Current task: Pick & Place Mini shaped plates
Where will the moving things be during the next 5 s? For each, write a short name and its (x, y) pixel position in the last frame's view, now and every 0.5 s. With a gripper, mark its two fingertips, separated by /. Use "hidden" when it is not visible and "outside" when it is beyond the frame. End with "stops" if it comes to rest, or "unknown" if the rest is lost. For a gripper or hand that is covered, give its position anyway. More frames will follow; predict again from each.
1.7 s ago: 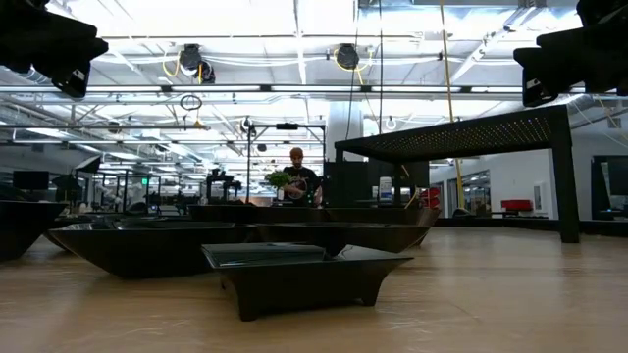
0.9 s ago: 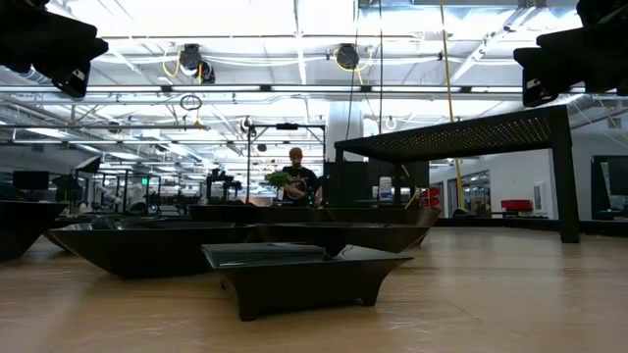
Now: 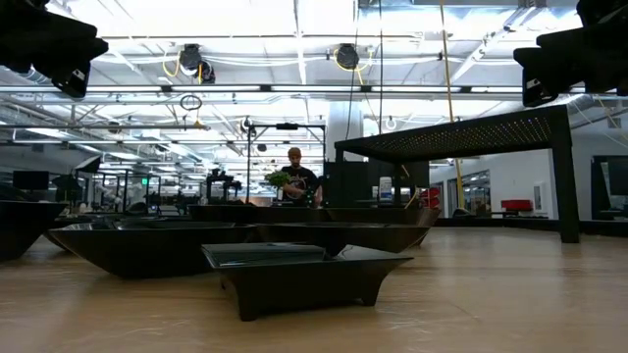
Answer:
robot's left gripper: (108, 41)/(94, 28) (108, 41)/(94, 28) (108, 41)/(94, 28) (108, 41)/(94, 28) (109, 23)/(96, 9) (133, 14)/(128, 1) (147, 89)/(153, 79) (108, 178)/(130, 173) (87, 209)/(108, 212) (94, 222)/(115, 226) (102, 224)/(117, 227)

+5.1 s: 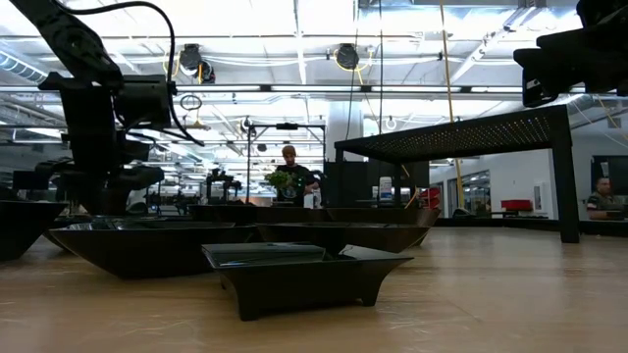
mini black square plate: (112, 223) (112, 222) (125, 216) (191, 171) (285, 69) (372, 55) (393, 109) (387, 136) stops
robot's left gripper: (103, 224)/(115, 227) (106, 225)/(112, 226) (126, 214)/(126, 214) (190, 158)/(190, 158) (278, 64)/(279, 63) (362, 57)/(362, 56) (378, 114)/(380, 113) (354, 106)/(359, 104) (235, 138)/(245, 140) (162, 189)/(174, 194) (158, 215)/(175, 214)

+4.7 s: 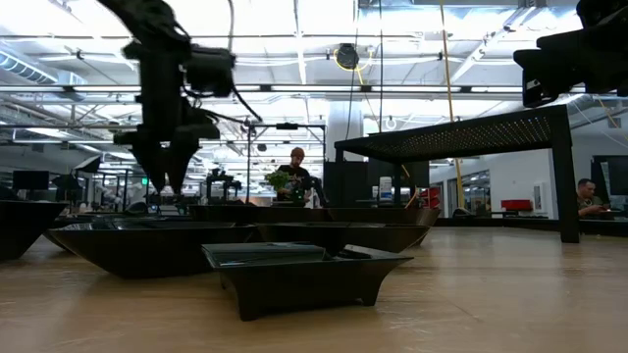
mini black flared plate: (175, 224) (175, 224) (175, 224) (175, 224) (175, 224) (175, 224) (179, 221) (185, 213) (272, 143) (351, 52) (374, 86)
robot's left gripper: (164, 195)/(180, 194) (165, 219)/(182, 216) (168, 220)/(185, 218) (167, 218)/(184, 217) (166, 231)/(183, 231) (166, 231)/(183, 231) (178, 229)/(181, 228) (188, 212)/(189, 212) (274, 131)/(275, 131) (345, 55)/(345, 54) (375, 99)/(375, 98)

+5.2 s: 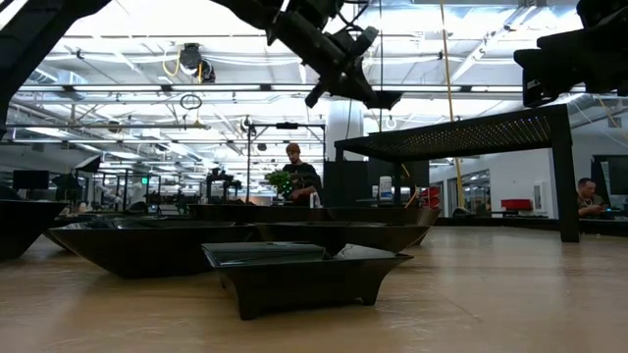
mini black flared plate: (384, 99) (383, 108) (382, 116) (382, 125) (384, 133) (384, 133) (384, 133) (385, 133) (391, 133) (394, 134) hidden
robot's left gripper: (372, 104)/(373, 102) (373, 117)/(375, 116) (372, 118)/(374, 117) (371, 119)/(375, 116) (372, 113)/(384, 107) (347, 115)/(359, 118) (345, 123)/(358, 125) (353, 126)/(366, 125) (363, 134)/(376, 131) (370, 127)/(383, 123) (357, 122)/(370, 118)

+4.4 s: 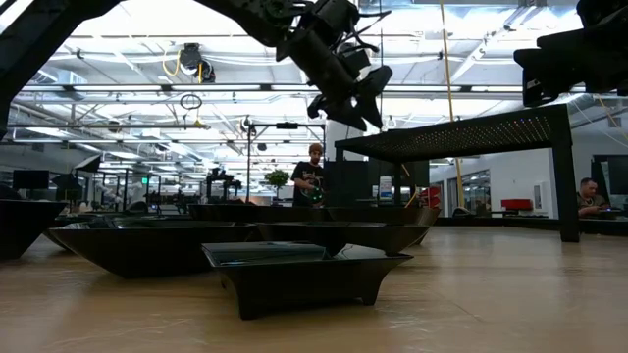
robot's left gripper: (368, 128)/(381, 124) (365, 122)/(377, 118) (285, 133)/(296, 134) (254, 151)/(265, 153) (218, 219)/(230, 220) (224, 220)/(236, 219) (225, 220)/(236, 220) (225, 220)/(236, 220) (222, 226)/(233, 227) (229, 227)/(240, 227) (235, 226)/(236, 226)

